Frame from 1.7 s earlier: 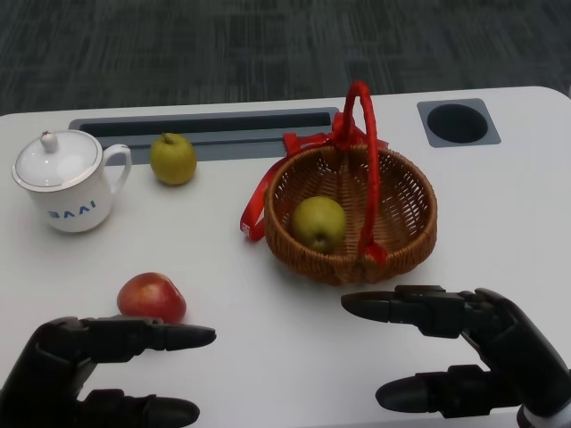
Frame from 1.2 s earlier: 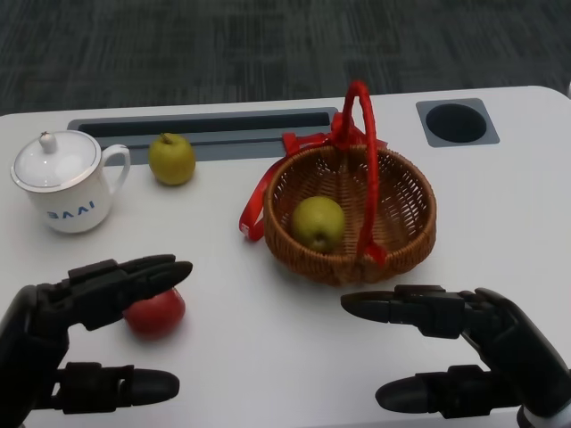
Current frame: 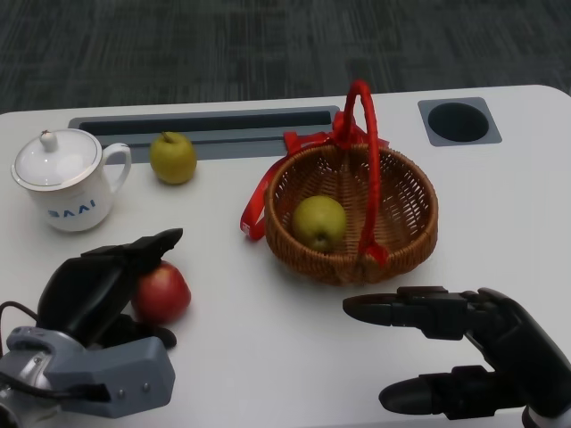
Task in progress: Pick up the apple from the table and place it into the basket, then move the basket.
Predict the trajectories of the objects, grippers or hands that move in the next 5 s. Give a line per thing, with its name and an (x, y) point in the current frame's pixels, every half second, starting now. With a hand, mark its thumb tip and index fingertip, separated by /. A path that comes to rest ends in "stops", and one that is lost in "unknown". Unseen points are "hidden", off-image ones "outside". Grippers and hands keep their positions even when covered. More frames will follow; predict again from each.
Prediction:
red apple: (160, 292) (168, 280) (179, 257) (216, 196) (258, 182) (297, 201) (332, 217) (359, 227) (377, 228) (381, 220) (380, 220)
left robot hand: (174, 341)/(181, 232) (185, 324)/(192, 229) (202, 300)/(199, 205) (241, 243)/(235, 139) (279, 227)/(278, 118) (310, 237)/(317, 129) (330, 247)/(340, 131) (318, 253)/(318, 111) (284, 275)/(288, 142) (230, 311)/(249, 222) (202, 332)/(223, 256)
right robot hand: (381, 398)/(344, 305) (383, 400)/(347, 308) (384, 399)/(348, 309) (382, 396)/(346, 310) (382, 397)/(345, 311) (383, 398)/(346, 311) (390, 394)/(352, 307) (413, 377)/(375, 291) (433, 345)/(396, 263) (445, 298)/(407, 225) (442, 268)/(403, 204)

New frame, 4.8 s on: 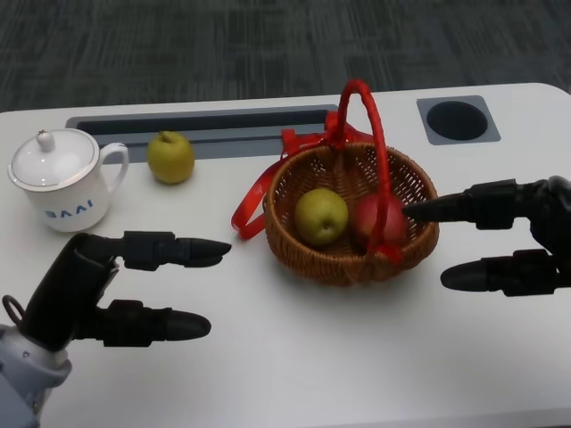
red apple: (380, 220) (380, 220) (380, 220) (380, 217) (385, 212) (393, 205) (398, 187) (432, 165) (465, 149) (485, 148) (506, 147)
wicker basket with red handle: (352, 206) (352, 206) (352, 206) (353, 205) (360, 200) (368, 190) (370, 175) (402, 155) (434, 139) (453, 139) (475, 140)
round green pear: (321, 216) (325, 216) (325, 216) (324, 214) (330, 218) (341, 216) (346, 187) (381, 160) (415, 143) (435, 141) (457, 141)
left robot hand: (209, 326)/(229, 247) (198, 337)/(219, 265) (206, 343)/(226, 272) (213, 345)/(233, 274) (215, 346)/(234, 276) (218, 348)/(236, 278) (218, 345)/(234, 274) (215, 356)/(230, 284) (206, 381)/(221, 306) (199, 397)/(214, 322) (194, 410)/(210, 334)
right robot hand: (443, 278)/(403, 210) (436, 260)/(399, 199) (412, 266)/(375, 213) (399, 285)/(357, 236) (389, 292)/(356, 241) (383, 282)/(358, 230) (391, 239)/(363, 191) (417, 207)/(394, 160) (443, 191)/(428, 145) (458, 189)/(450, 144) (474, 190)/(473, 142)

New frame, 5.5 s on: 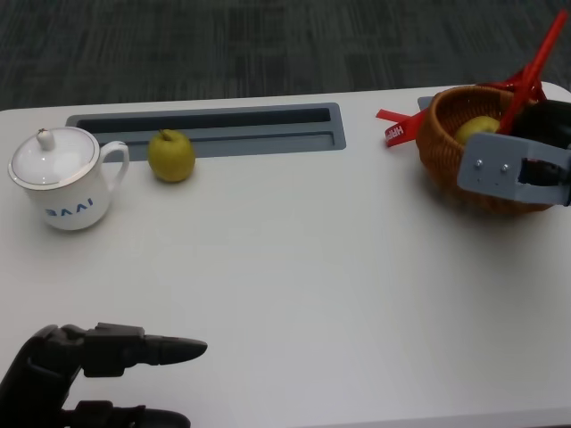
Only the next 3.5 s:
red apple: (528, 147) (513, 155) stops
round green pear: (479, 140) (457, 150) stops
left robot hand: (188, 424)/(205, 347) (199, 421)/(217, 344) (208, 401)/(226, 323) (214, 384)/(232, 308) (217, 374)/(234, 300) (215, 372)/(231, 296) (208, 368)/(224, 284) (203, 365)/(219, 274)
right robot hand: (491, 190)/(495, 140) (464, 195)/(480, 136) (474, 167)/(489, 89) (514, 158)/(533, 109) (520, 218)/(527, 130) (443, 290)/(448, 193) (392, 325)/(379, 232) (352, 353)/(323, 264)

